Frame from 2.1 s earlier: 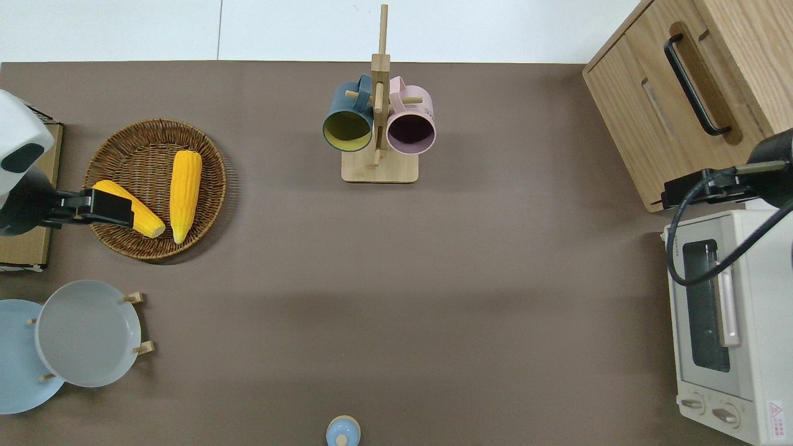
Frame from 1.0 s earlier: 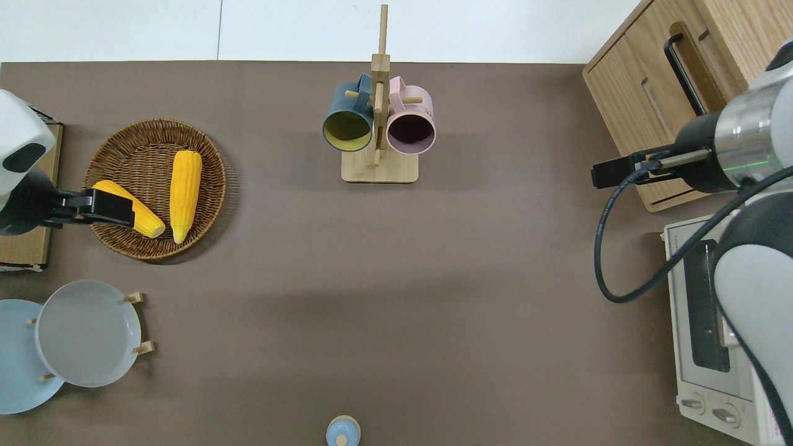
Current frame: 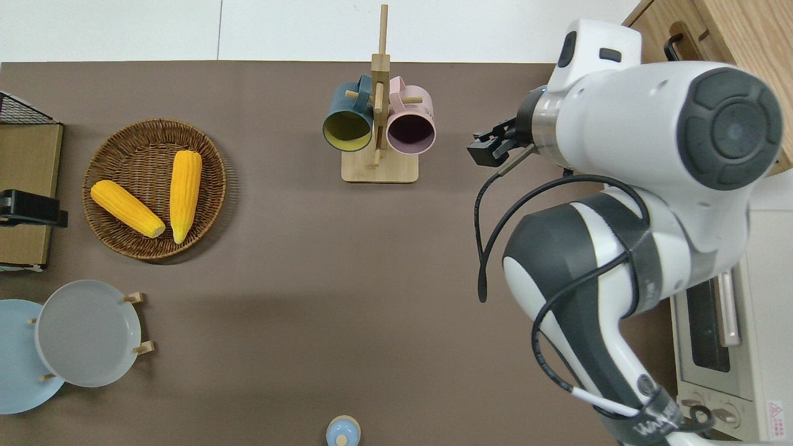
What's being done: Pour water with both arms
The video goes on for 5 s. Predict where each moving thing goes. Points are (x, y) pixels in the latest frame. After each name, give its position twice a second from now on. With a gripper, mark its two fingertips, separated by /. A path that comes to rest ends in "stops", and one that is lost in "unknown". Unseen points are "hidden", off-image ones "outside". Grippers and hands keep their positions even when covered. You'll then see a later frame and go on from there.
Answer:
right gripper: (470, 149)/(486, 159) (423, 160)/(439, 171) (404, 156)/(420, 165) (407, 149)/(424, 158) (410, 142)/(428, 153) (411, 138)/(429, 151) (411, 138)/(427, 151) (413, 138)/(425, 149) (415, 138)/(425, 147) (416, 136)/(425, 146) (421, 133)/(431, 142)

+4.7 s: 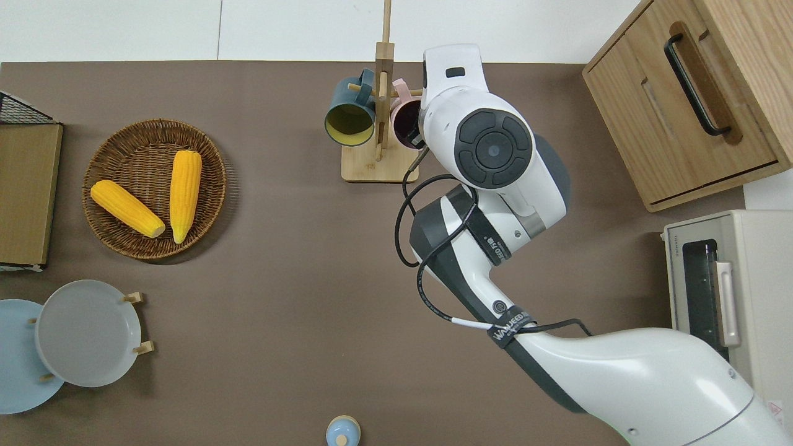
pink mug: (414, 116) (422, 112) (429, 111) (443, 112) (476, 122) (508, 132) (528, 147) (467, 193) (405, 239) (341, 261) (292, 264)
clear water bottle: hidden hidden hidden hidden hidden hidden hidden hidden (17, 207) (54, 233) (96, 264)
left gripper: outside outside outside outside outside outside outside outside (7, 171)/(2, 213) (48, 201)/(43, 239) (94, 237)/(89, 271)
right gripper: (416, 135)/(426, 145) (426, 130)/(436, 140) (434, 129)/(444, 139) (447, 128)/(457, 138) (482, 134)/(493, 144) (517, 141)/(528, 150) (539, 151)/(549, 159) (471, 190)/(477, 189) (403, 229)/(405, 220) (335, 252)/(337, 240) (285, 256)/(288, 245)

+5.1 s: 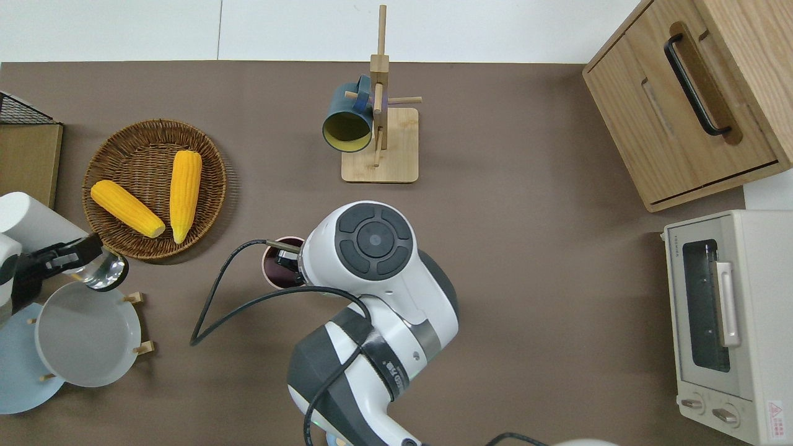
pink mug: (287, 263) (277, 260) (274, 259) (266, 258) stops
clear water bottle: (100, 268) (148, 285) (157, 292) (158, 292) (163, 294) (182, 301) (211, 316) (231, 337) (241, 347) (244, 343) (244, 339)
left gripper: (99, 242)/(94, 275) (153, 261)/(144, 294) (165, 268)/(155, 301) (165, 268)/(155, 301) (170, 270)/(160, 303) (191, 276)/(174, 308) (226, 293)/(196, 315) (252, 318)/(211, 324) (264, 328)/(220, 328) (269, 325)/(222, 324) (271, 320)/(221, 320)
right gripper: (280, 255)/(284, 244) (269, 255)/(274, 244) (266, 254)/(271, 243) (260, 255)/(266, 244) (257, 252)/(265, 238) (274, 238)/(280, 225) (363, 214)/(365, 202) (475, 196)/(473, 185) (599, 186)/(597, 179) (667, 183)/(669, 194) (682, 184)/(684, 195)

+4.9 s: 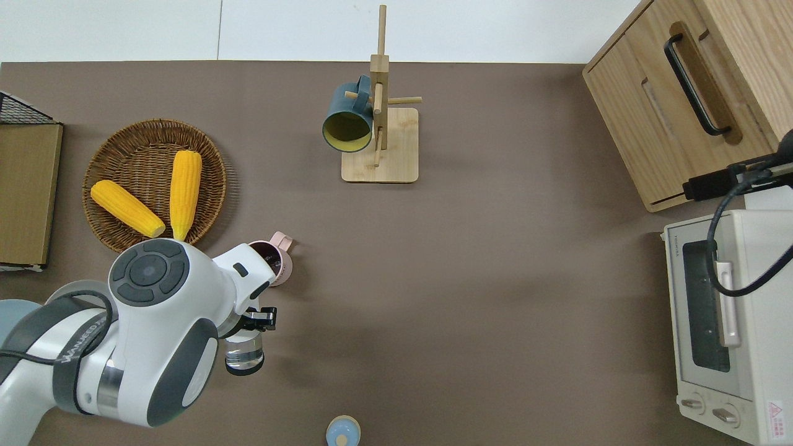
right gripper: (684, 185)/(686, 196) (678, 182)/(678, 193) (653, 185)/(653, 199) stops

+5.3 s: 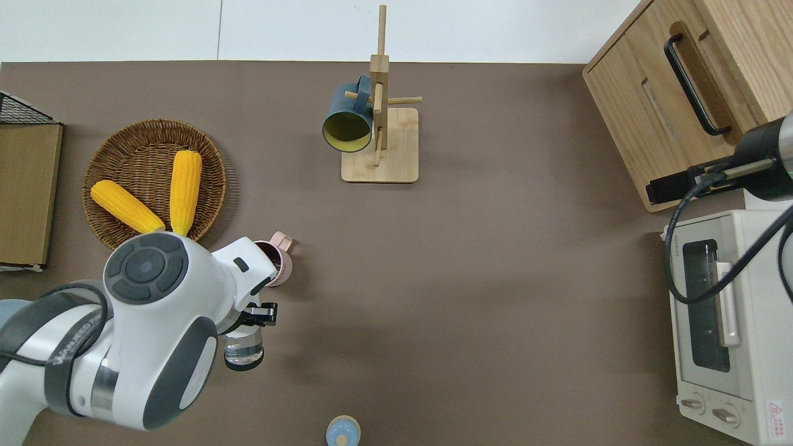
clear water bottle: (244, 337) (245, 336) (207, 292) hidden hidden hidden hidden hidden hidden hidden hidden
left gripper: (273, 315)/(223, 315) (266, 319)/(225, 322) (216, 271)/(195, 300) outside outside outside outside outside outside outside outside

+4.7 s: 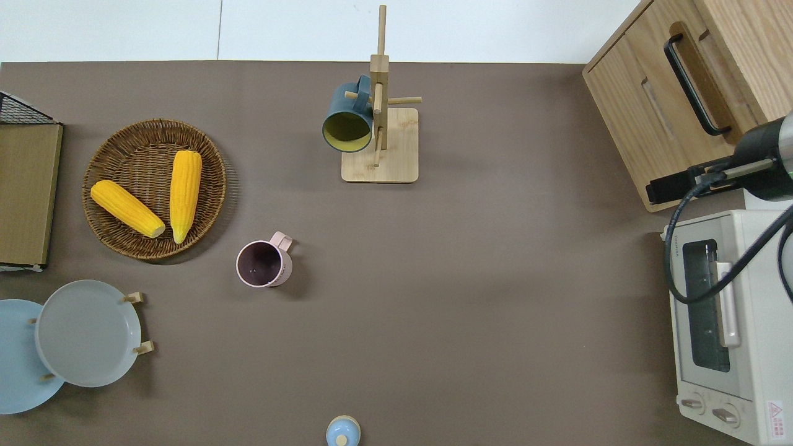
left gripper: outside outside outside outside outside outside outside outside (56, 212)/(64, 225) (84, 208)/(92, 223) (123, 204)/(126, 219)

